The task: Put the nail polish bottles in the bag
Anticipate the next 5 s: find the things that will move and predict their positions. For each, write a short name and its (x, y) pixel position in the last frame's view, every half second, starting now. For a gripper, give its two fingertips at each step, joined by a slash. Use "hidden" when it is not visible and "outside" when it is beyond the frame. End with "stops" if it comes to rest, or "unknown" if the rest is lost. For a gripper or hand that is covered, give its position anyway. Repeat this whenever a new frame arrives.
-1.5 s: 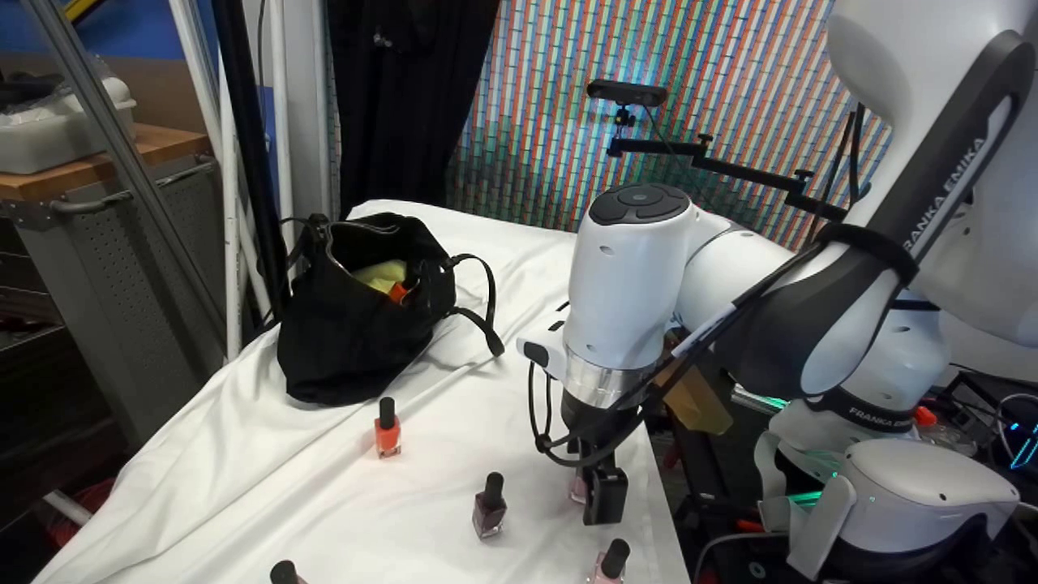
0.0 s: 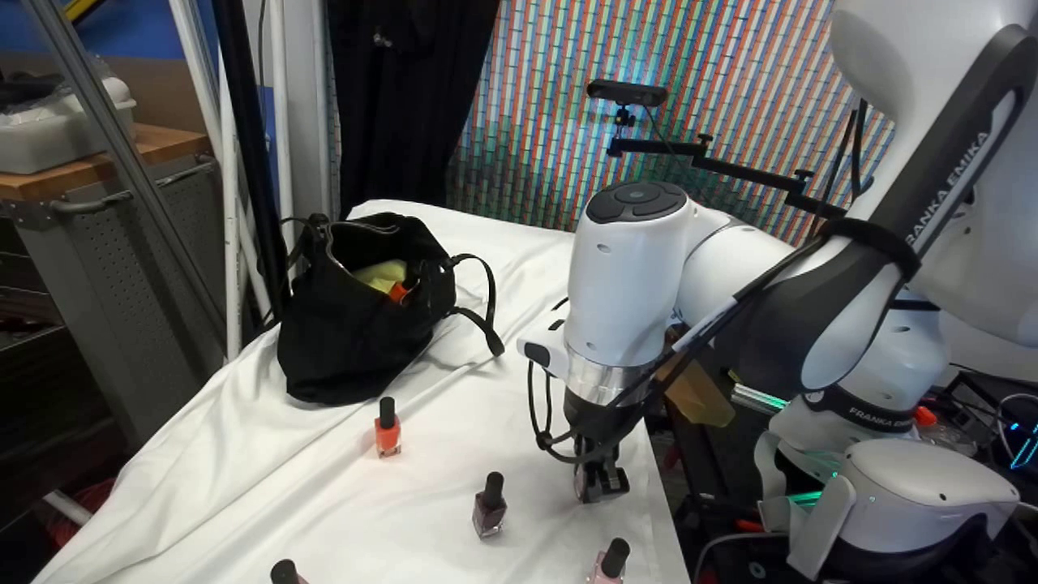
mauve nail polish bottle: (582, 477) (529, 404) (476, 331) (425, 273) (386, 279) (367, 286) hidden hidden hidden hidden hidden
gripper: (581, 472)/(590, 501) (545, 399)/(549, 424) (487, 301)/(481, 322) (437, 258)/(425, 275) (396, 278)/(382, 294) (379, 282)/(364, 300) (397, 273)/(369, 308) (445, 273)/(421, 316) (487, 303)/(470, 354) (515, 362)/(501, 424) (553, 417)/(549, 487)

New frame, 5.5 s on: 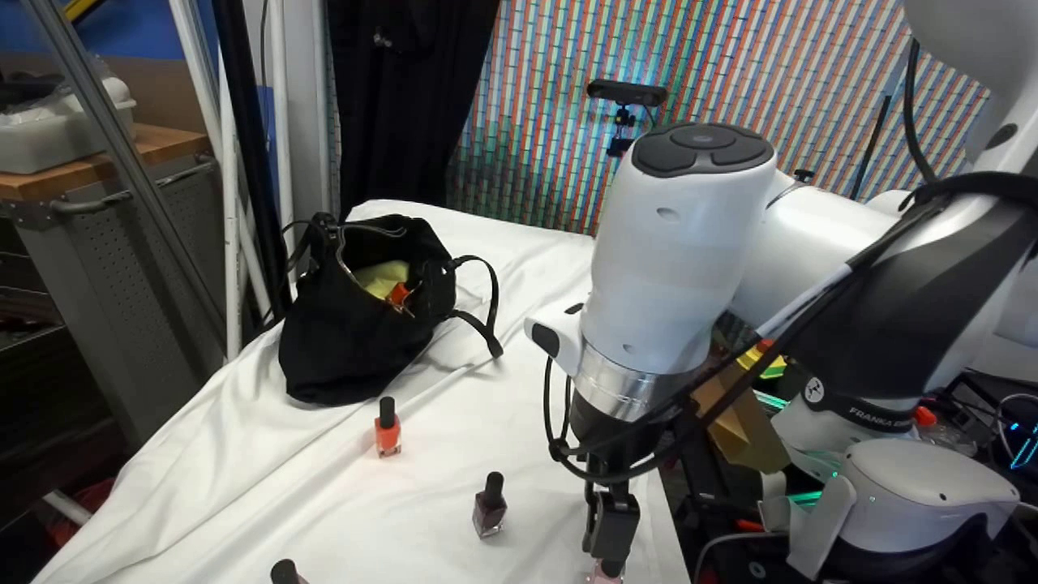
gripper: (583, 461)/(592, 544) (589, 488)/(603, 576) (582, 514)/outside (583, 532)/outside (584, 539)/outside (589, 546)/outside (597, 544)/outside (605, 540)/outside (607, 541)/outside (607, 543)/outside (607, 554)/outside

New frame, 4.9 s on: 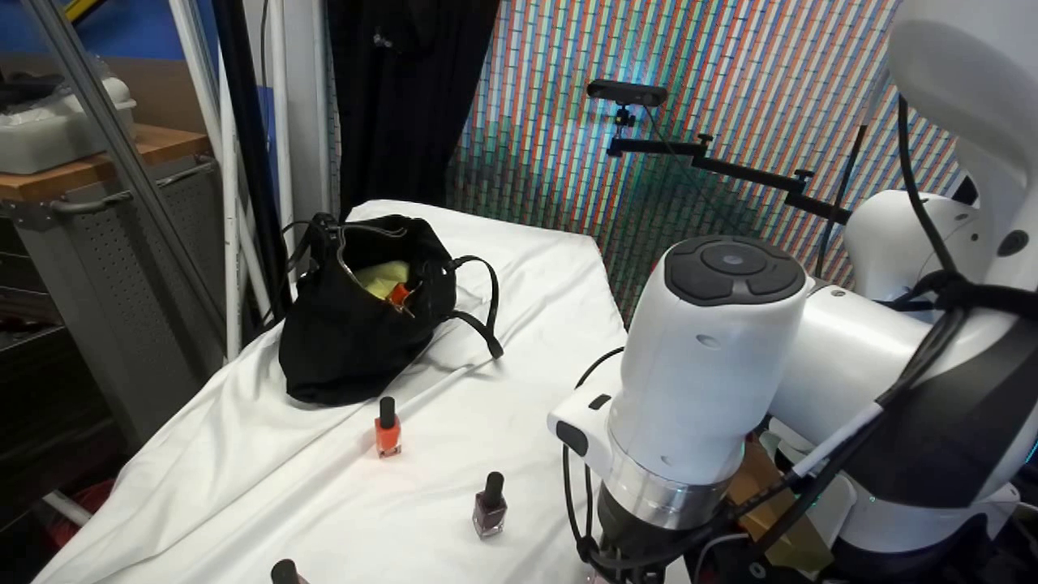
light pink nail polish bottle: (608, 571) (608, 571) (603, 573) (579, 543) (522, 437) (461, 324) (420, 276) (396, 274) hidden hidden hidden
gripper: (607, 551)/outside (610, 575)/outside (607, 572)/outside (584, 538)/(589, 578) (532, 434)/(528, 464) (474, 323)/(464, 343) (441, 273)/(427, 288) (413, 274)/(398, 289) (405, 274)/(382, 298) (422, 268)/(393, 308) (460, 290)/(442, 338)

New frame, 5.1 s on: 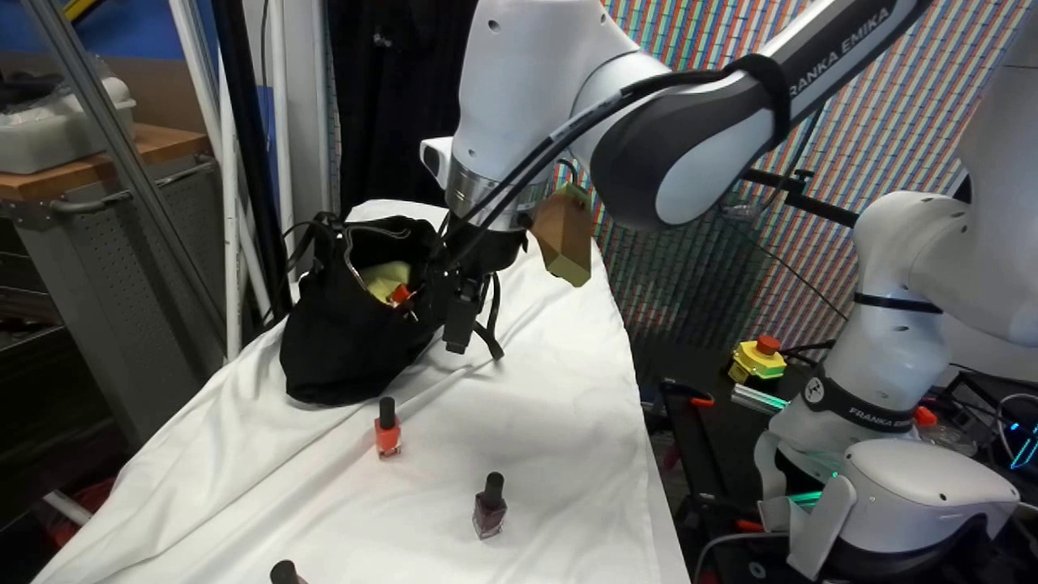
gripper: (470, 297)/(455, 348) (505, 348)/(499, 408) (530, 399)/(540, 470) (532, 425)/(556, 500) (517, 446)/(547, 520) (495, 459)/(526, 532) (482, 466)/(513, 537) (472, 469)/(503, 537) (470, 478)/(502, 544) (469, 478)/(500, 545) (475, 495)/(495, 537)

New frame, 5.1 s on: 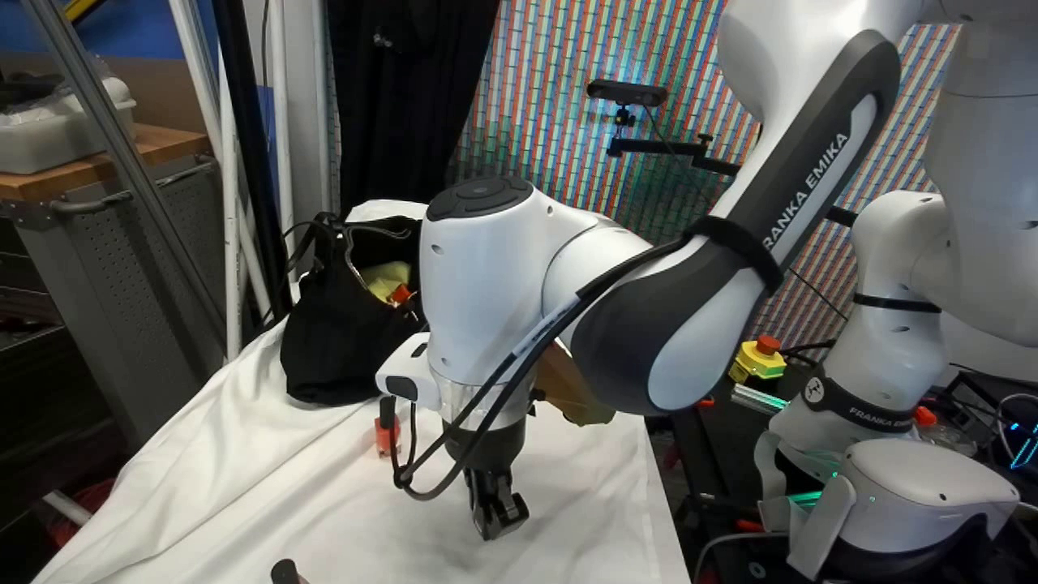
dark purple nail polish bottle: (487, 506) (488, 499) (466, 422) (442, 340) (417, 287) (391, 258) (388, 270) (387, 285) stops
gripper: (477, 501)/(493, 535) (481, 497)/(495, 526) (473, 432)/(483, 458) (452, 335)/(455, 357) (428, 269)/(423, 288) (400, 253)/(388, 268) (385, 253)/(364, 272) (392, 240)/(359, 271) (422, 241)/(395, 276) (472, 275)/(456, 320) (498, 330)/(490, 387)

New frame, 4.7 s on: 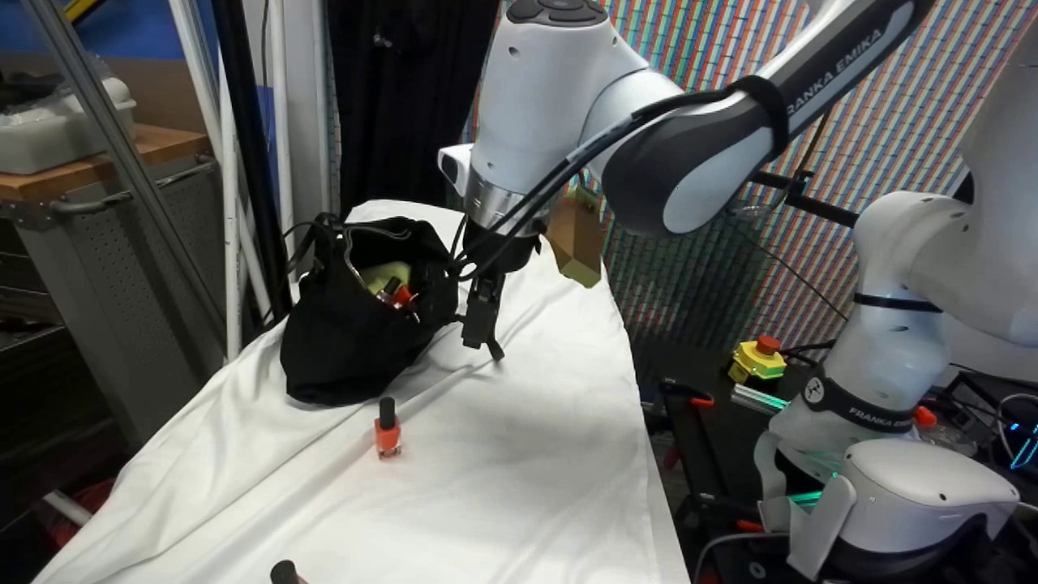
gripper: (483, 293)/(471, 342) (504, 347)/(495, 407) (489, 382)/(471, 442) (444, 407)/(409, 467) (405, 420)/(349, 474) (404, 420)/(343, 470) (412, 425)/(350, 476) (418, 418)/(356, 463) (426, 420)/(366, 463) (426, 416)/(366, 458) (424, 416)/(362, 455)

